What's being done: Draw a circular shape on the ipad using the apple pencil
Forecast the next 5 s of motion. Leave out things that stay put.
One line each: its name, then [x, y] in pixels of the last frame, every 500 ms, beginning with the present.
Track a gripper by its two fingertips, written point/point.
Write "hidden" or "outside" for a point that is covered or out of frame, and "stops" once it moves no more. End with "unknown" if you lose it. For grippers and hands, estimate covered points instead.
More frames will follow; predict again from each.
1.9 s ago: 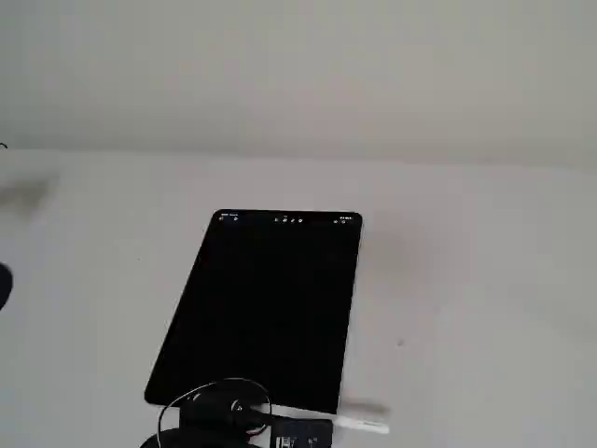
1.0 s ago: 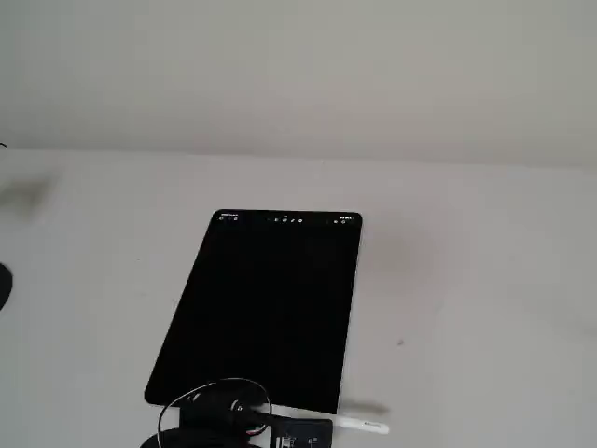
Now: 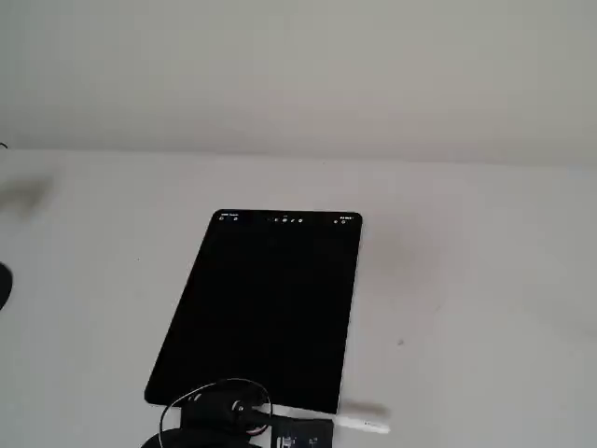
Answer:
white apple pencil: [312, 416] [284, 321] [228, 252] [242, 243] [257, 234] [264, 231] [260, 236] [257, 241] [261, 233] [260, 231] [267, 220]
black robot gripper: [253, 399]/[251, 412] [237, 340]/[244, 350] [213, 292]/[226, 294] [232, 280]/[245, 282] [251, 269]/[264, 269] [261, 265]/[274, 264] [258, 271]/[272, 269] [256, 277]/[270, 274] [262, 269]/[276, 266] [263, 266]/[276, 262] [257, 252]/[269, 253]

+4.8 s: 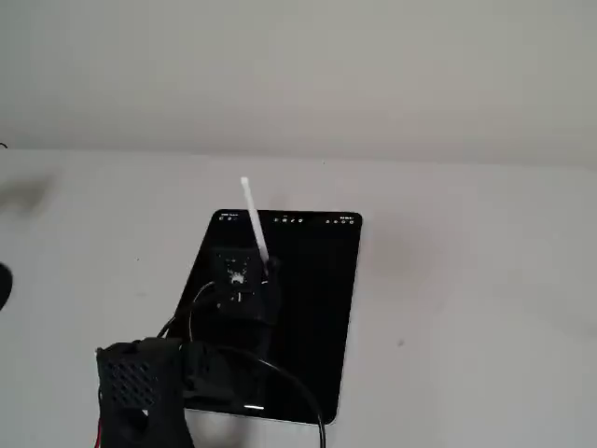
white apple pencil: [257, 231] [280, 205] [292, 234] [297, 299] [302, 363] [304, 409] [303, 428] stops
black robot gripper: [260, 266]/[273, 262] [252, 232]/[263, 238] [247, 249]/[254, 260] [244, 300]/[247, 312] [240, 351]/[241, 364] [240, 392]/[239, 404] [241, 412]/[239, 424] stops

